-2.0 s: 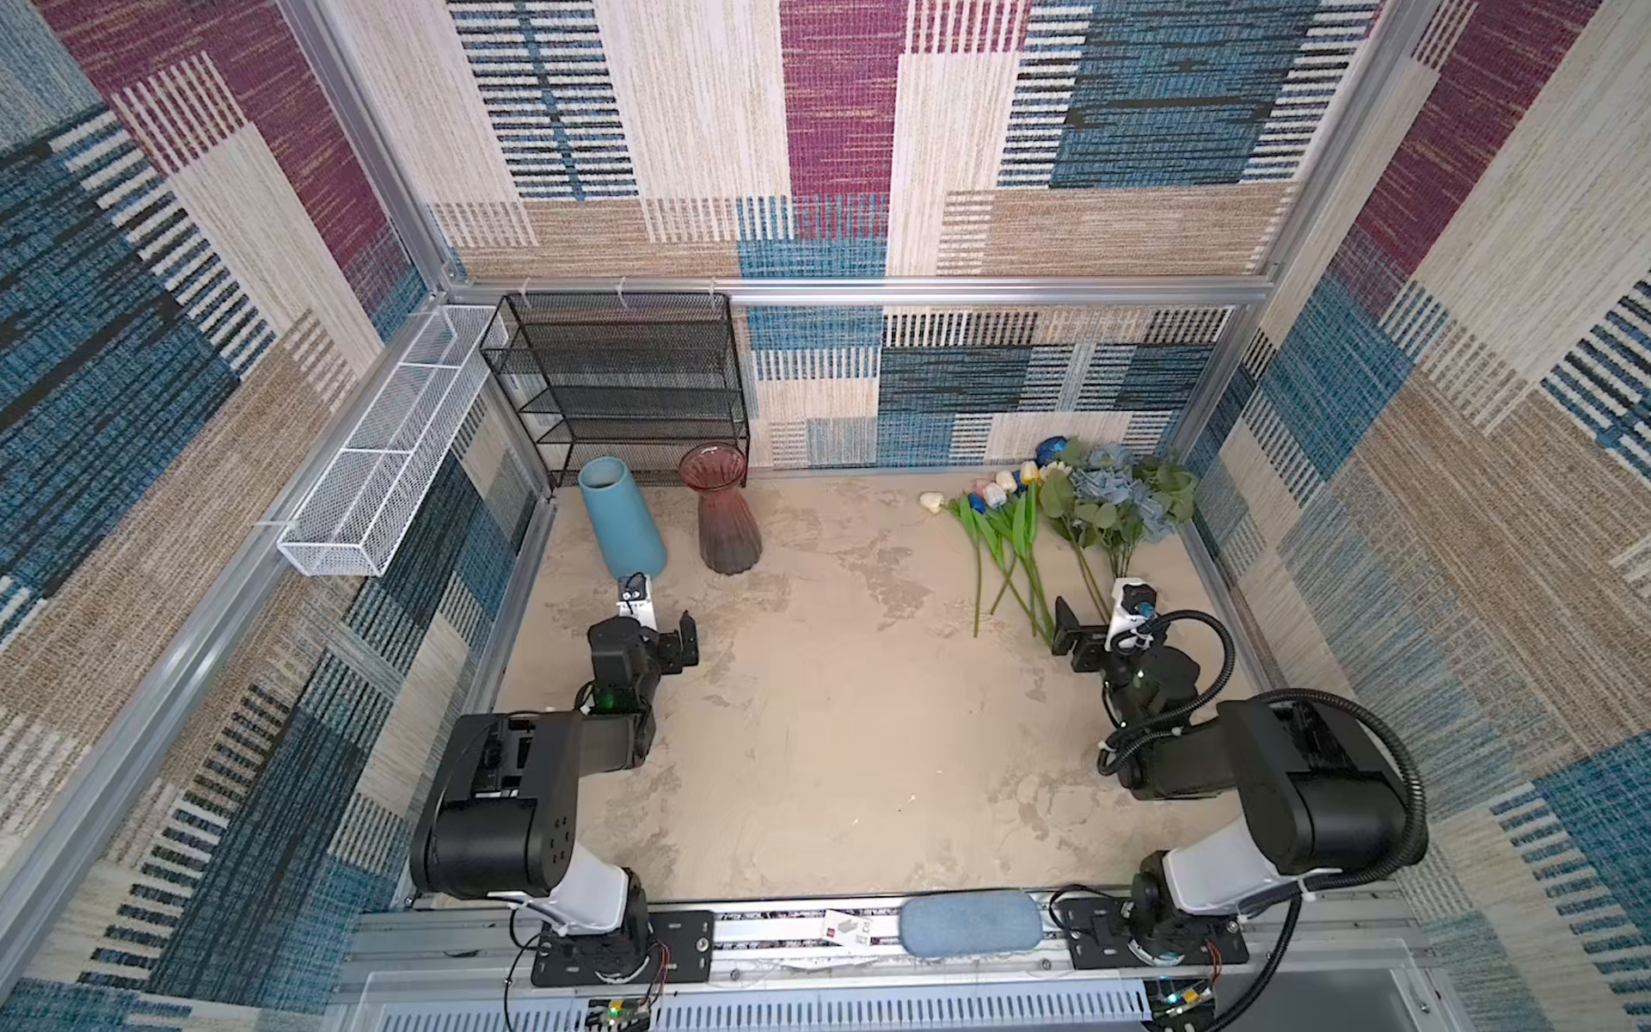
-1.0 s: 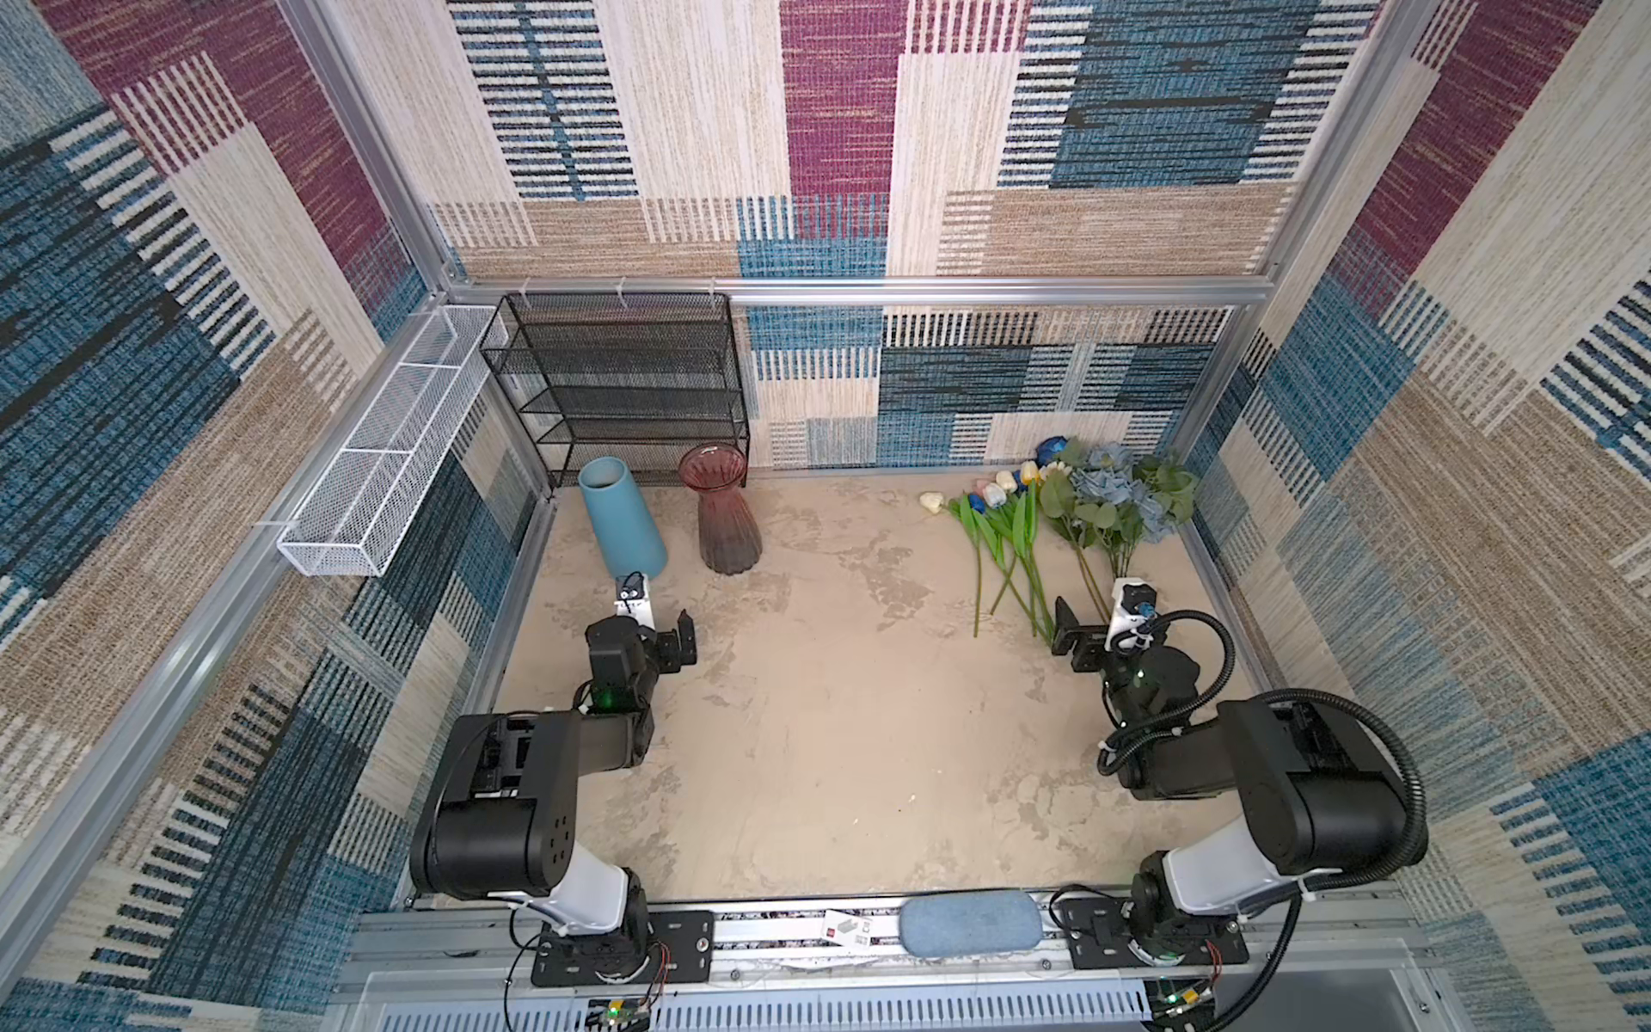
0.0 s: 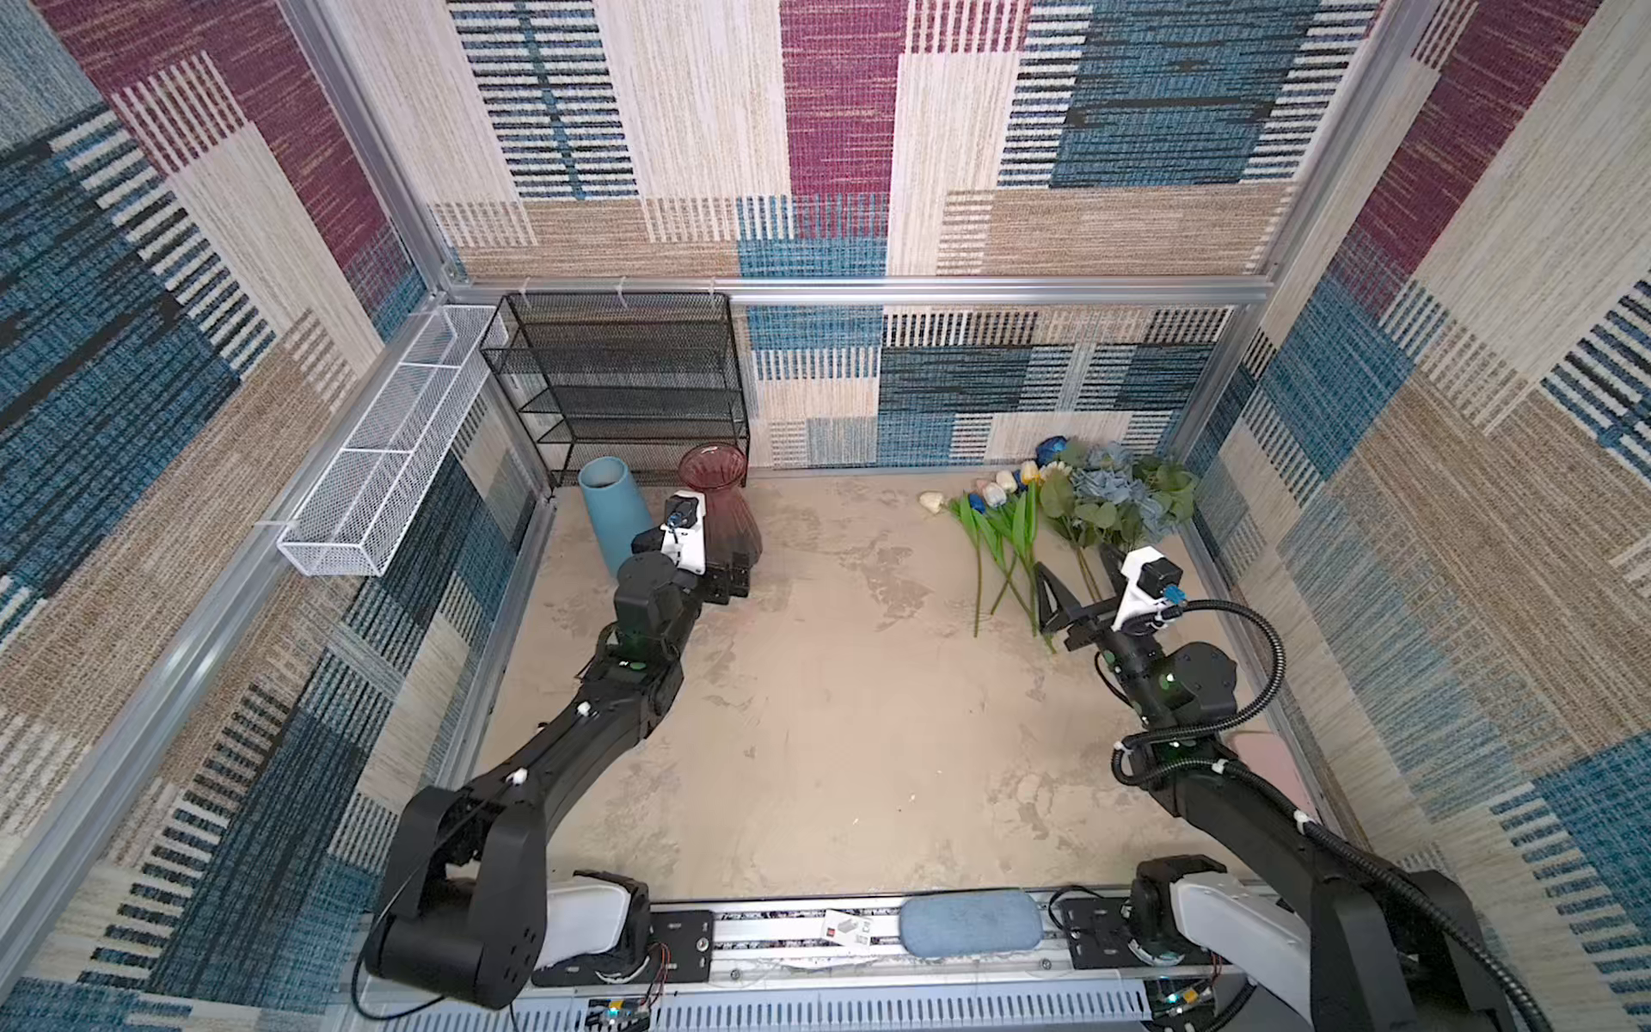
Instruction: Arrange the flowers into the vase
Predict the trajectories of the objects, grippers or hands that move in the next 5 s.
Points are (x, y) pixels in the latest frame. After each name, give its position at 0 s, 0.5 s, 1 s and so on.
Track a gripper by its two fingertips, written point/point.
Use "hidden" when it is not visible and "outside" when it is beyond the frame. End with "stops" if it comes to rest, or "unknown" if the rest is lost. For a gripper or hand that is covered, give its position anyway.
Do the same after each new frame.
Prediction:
red glass vase: (722, 508) (722, 508) (722, 508) (732, 514) (742, 520) (791, 548) (877, 603) (899, 608) stops
robot's left gripper: (675, 523)/(744, 533) (693, 509)/(755, 517) (694, 476)/(755, 481) (705, 472)/(746, 475) (706, 477)/(747, 480) (780, 498)/(817, 517) (896, 564)/(914, 601) (914, 569)/(931, 606) (904, 544)/(933, 602) (862, 549)/(896, 607) (800, 600)/(847, 656)
robot's right gripper: (1037, 566)/(1098, 546) (1026, 584)/(1083, 561) (1031, 581)/(1091, 557) (1043, 580)/(1105, 560) (1053, 576)/(1115, 562) (1045, 542)/(1105, 535) (1026, 469)/(1081, 472) (1011, 511)/(1058, 515) (998, 525)/(1040, 529) (998, 520)/(1041, 523) (981, 541)/(1006, 543)

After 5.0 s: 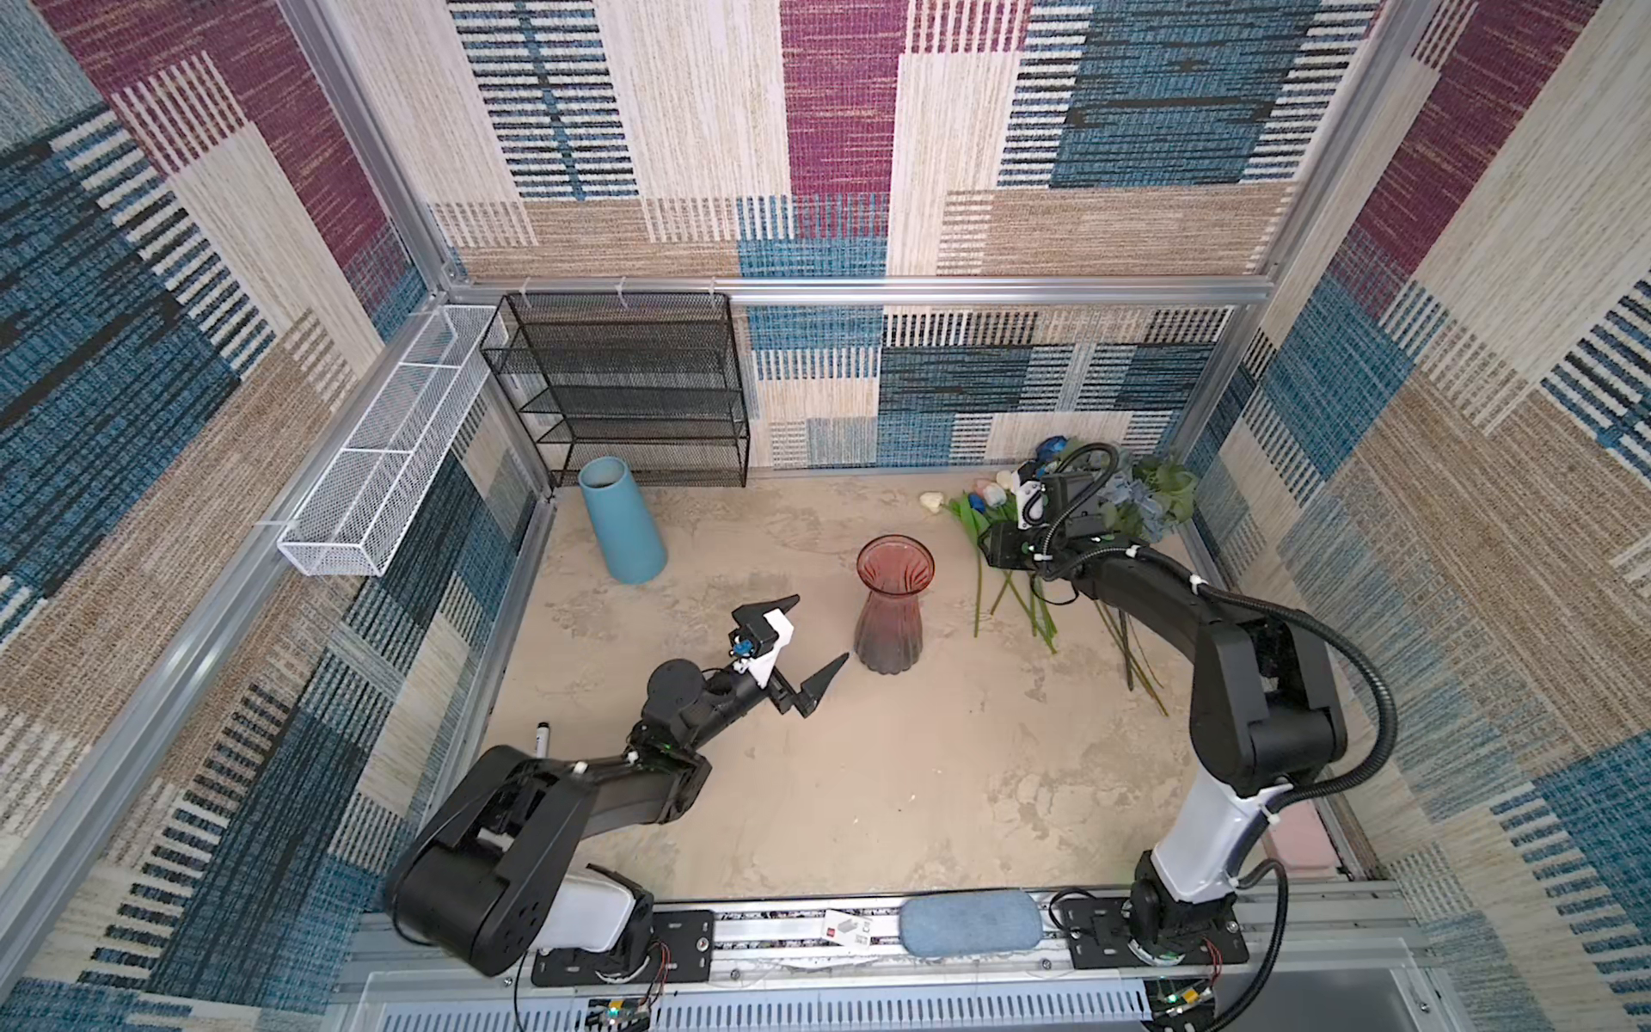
cream tulip: (965, 552) (965, 552) (965, 552) (960, 547) (952, 508) (939, 436) (915, 444) (898, 456) (884, 504) (870, 552) (862, 579)
robot's left gripper: (800, 600)/(847, 656) (780, 660)/(833, 712) (792, 656)/(842, 707) (794, 656)/(844, 708) (803, 662)/(850, 717) stops
robot's right gripper: (981, 541)/(1006, 543) (973, 546)/(994, 547) (963, 563)/(986, 564) (967, 554)/(968, 554) (960, 515)/(962, 515) (951, 448)/(953, 448) (919, 452)/(920, 451) (895, 468)/(897, 467) (879, 520)/(888, 511) (881, 522)/(909, 497) (964, 453)/(1014, 445)

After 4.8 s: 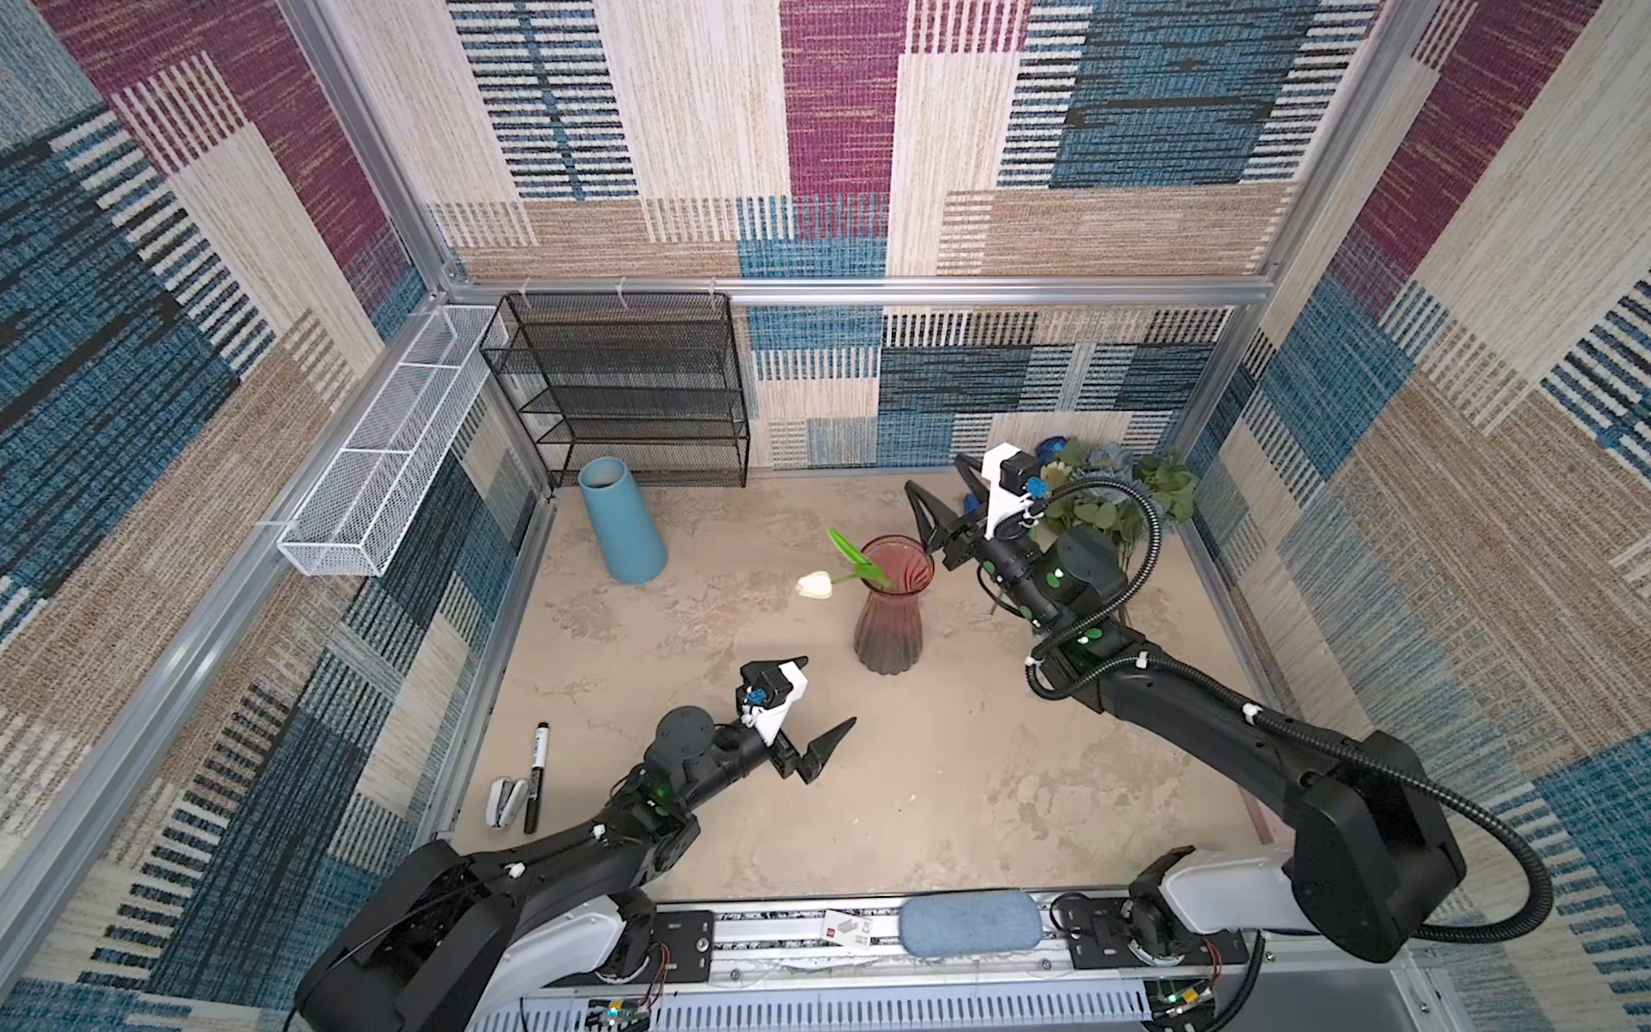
blue tulip: (1009, 568) (1009, 568) (1009, 568) (1009, 567) (1000, 565) (984, 565) (958, 573) (954, 575) (946, 536) (936, 487) (926, 439)
robot's right gripper: (910, 483)/(958, 458) (984, 480)/(1015, 483) (975, 545)/(1000, 545) (990, 563)/(1009, 561) (986, 560)/(991, 559) (966, 549)/(973, 549) (946, 556)/(971, 555) (948, 581)/(969, 577) (954, 577)/(955, 577) (945, 547)/(947, 547) (928, 457)/(930, 456)

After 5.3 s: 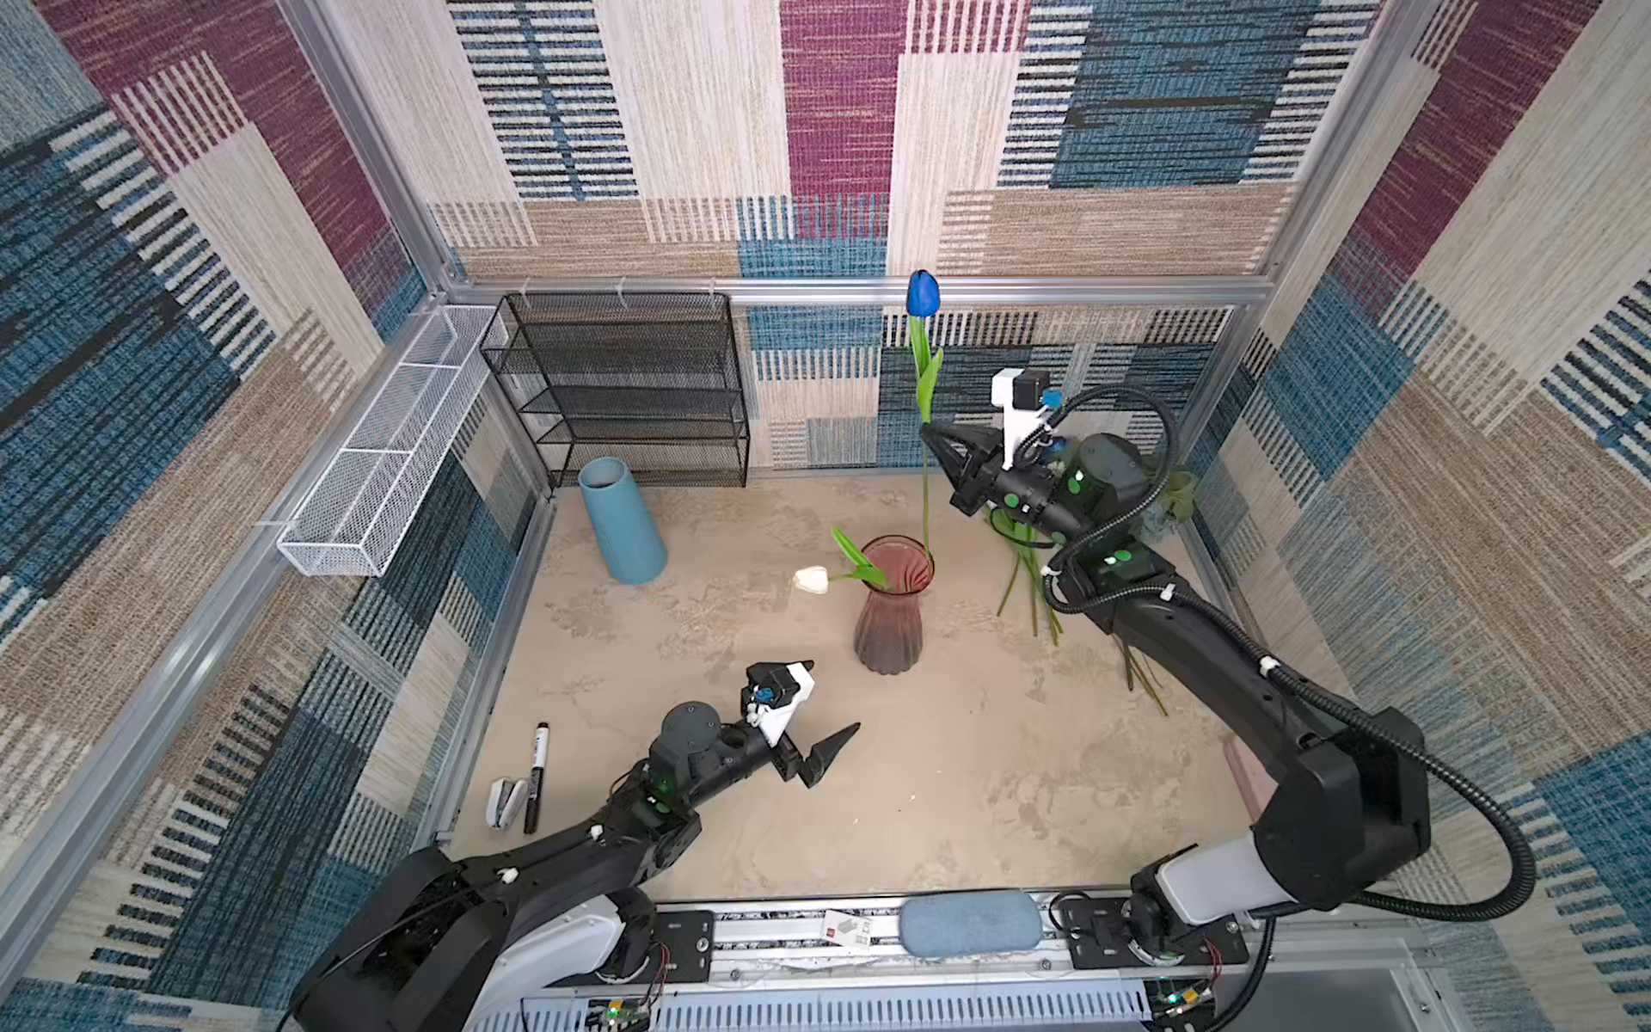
blue tulip: (924, 400) (905, 431) (898, 498) (877, 570) stops
white tulip: (1022, 557) (1022, 557) (1022, 557) (1022, 557) (1022, 557) (1022, 557) (1022, 557) (1022, 557) (1027, 542) (1000, 565) (991, 573)
robot's right gripper: (921, 430)/(922, 429) (900, 464)/(901, 462) (896, 516)/(900, 511) (887, 532)/(909, 514) (936, 468)/(983, 448) (987, 513)/(1021, 516) (1020, 571)/(1043, 574) (1023, 573)/(1034, 575) (1028, 557)/(1031, 557) (1021, 551)/(1027, 552) (995, 567)/(1010, 568)

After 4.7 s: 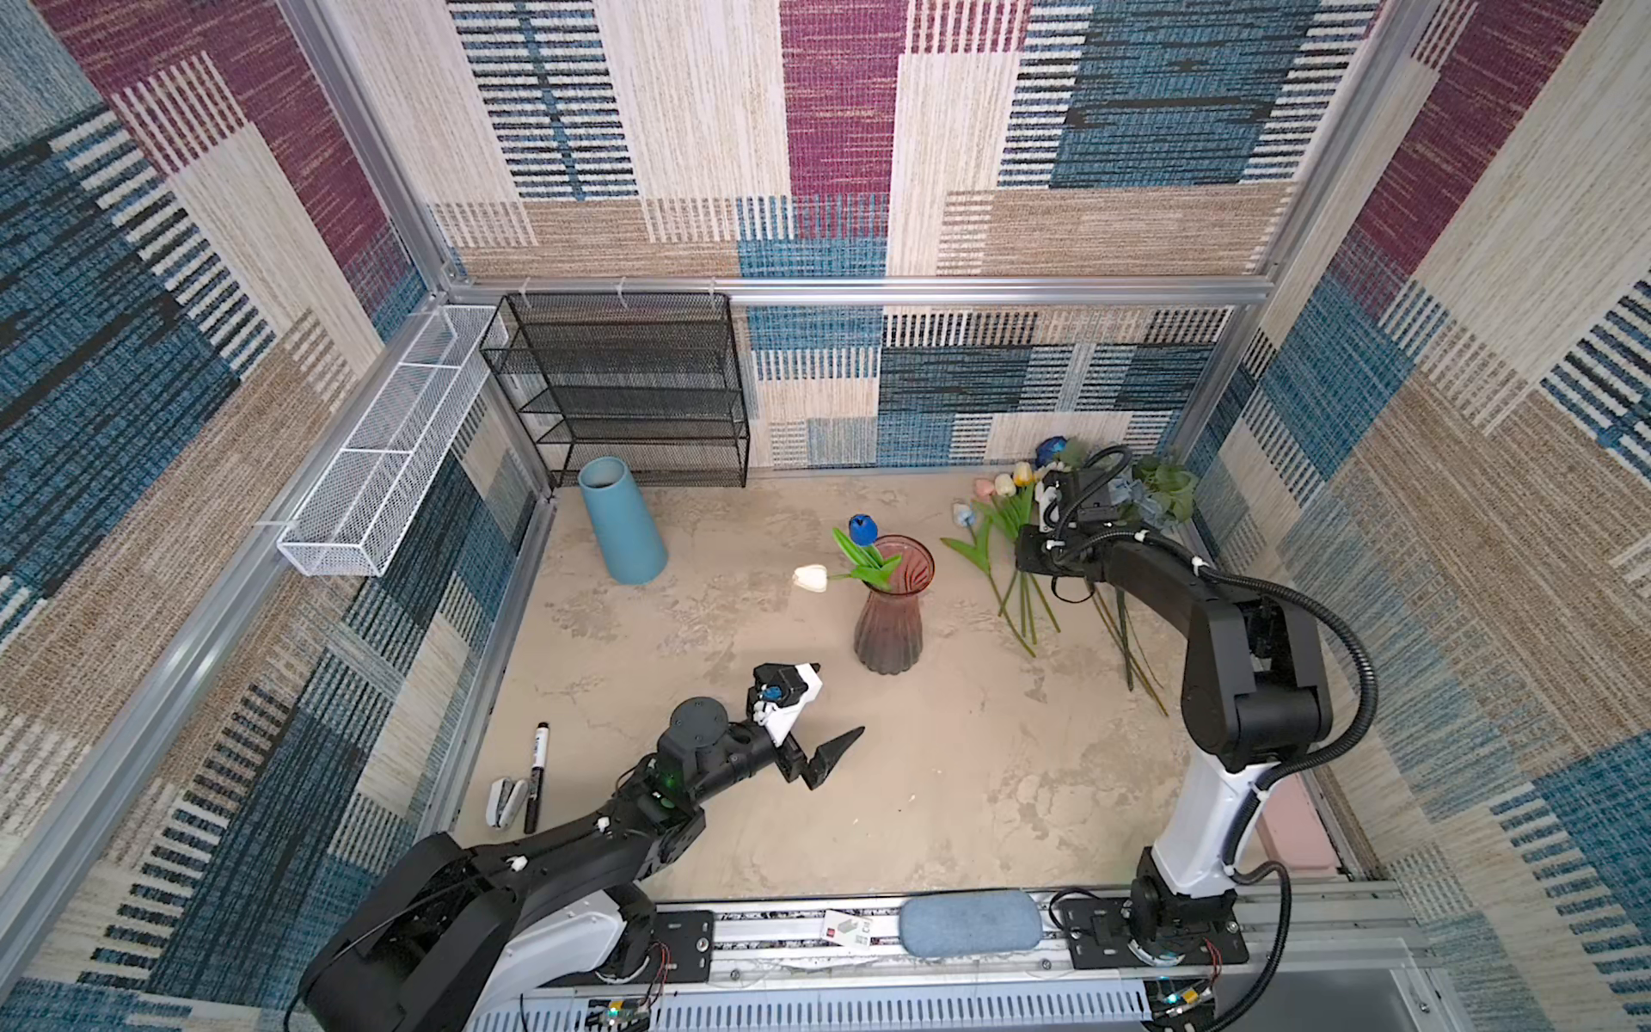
white tulip: (991, 573) (991, 573) (992, 571) (982, 534) (960, 451) (949, 412) (943, 423) (932, 430) (916, 460) (900, 492) (894, 529)
robot's right gripper: (1017, 553)/(1029, 555) (986, 574)/(1003, 574) (985, 581)/(1000, 580) (979, 566)/(982, 566) (953, 444)/(956, 444) (944, 444)/(945, 443) (928, 457)/(929, 455) (920, 464)/(922, 463) (916, 492)/(918, 490) (895, 507)/(898, 505) (888, 524)/(904, 509)

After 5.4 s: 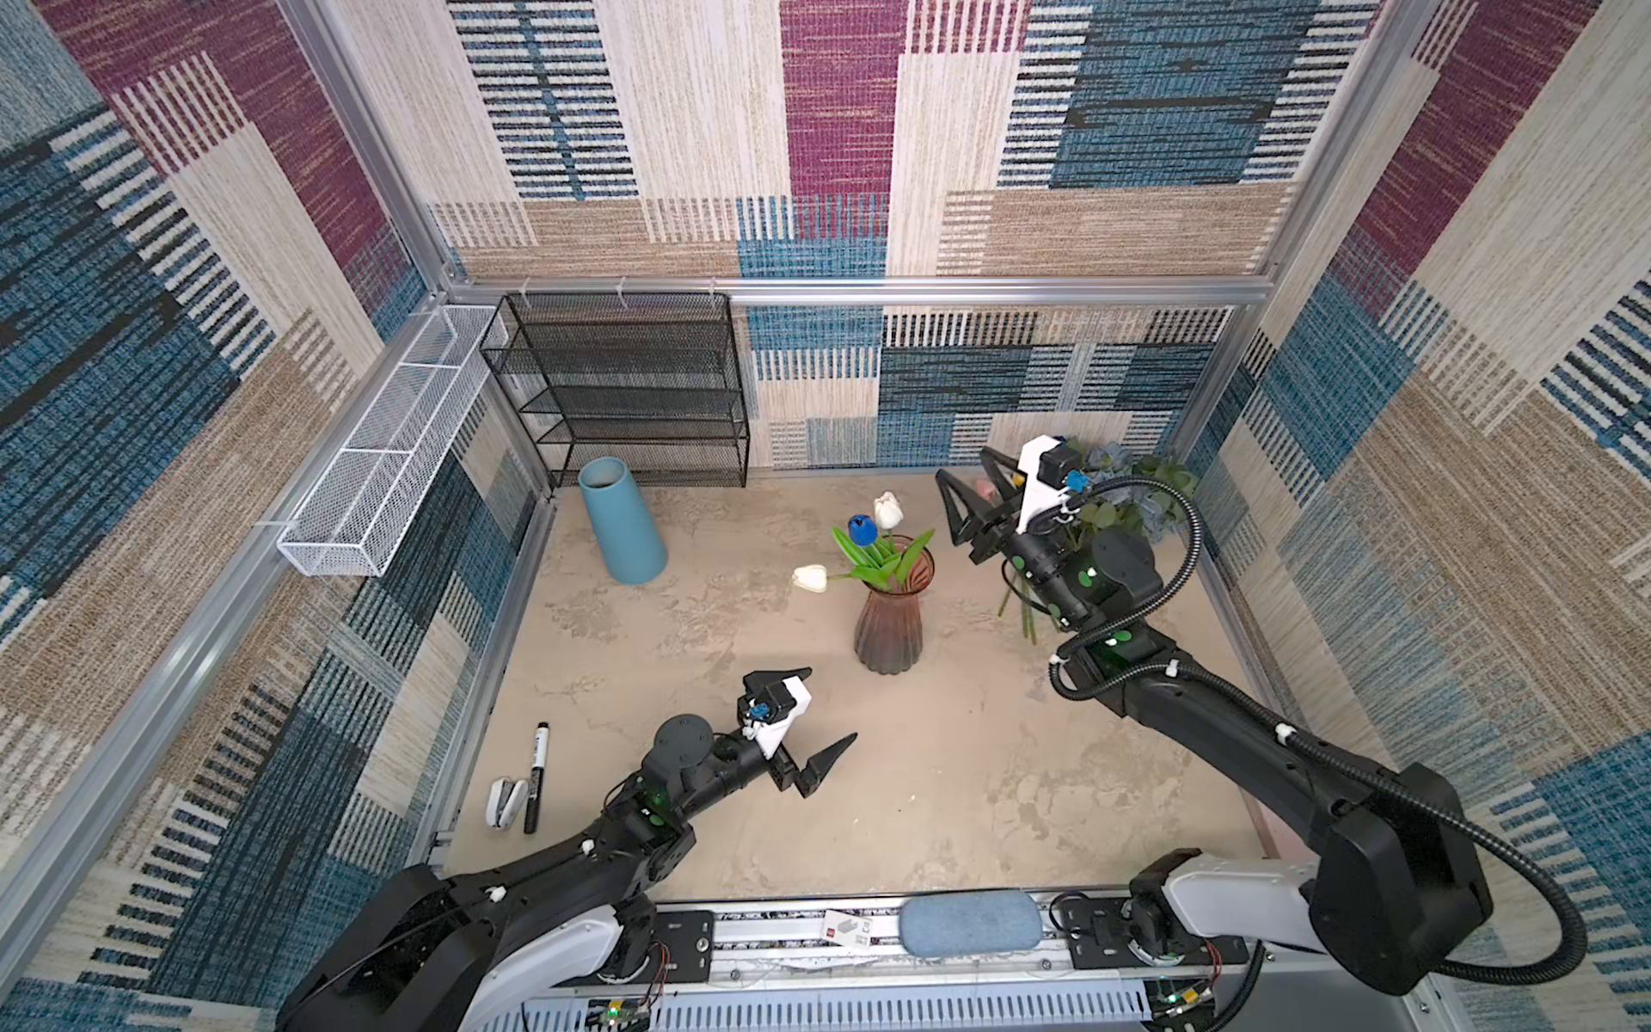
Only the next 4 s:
robot's right gripper: (941, 472)/(983, 452) (1000, 523)/(1023, 526) (1008, 567)/(1024, 570) (1017, 574)/(1027, 575) (1020, 560)/(1022, 561) (1014, 550)/(1020, 551) (1012, 547)/(1024, 549) (998, 564)/(1015, 568) (990, 568)/(1005, 571)

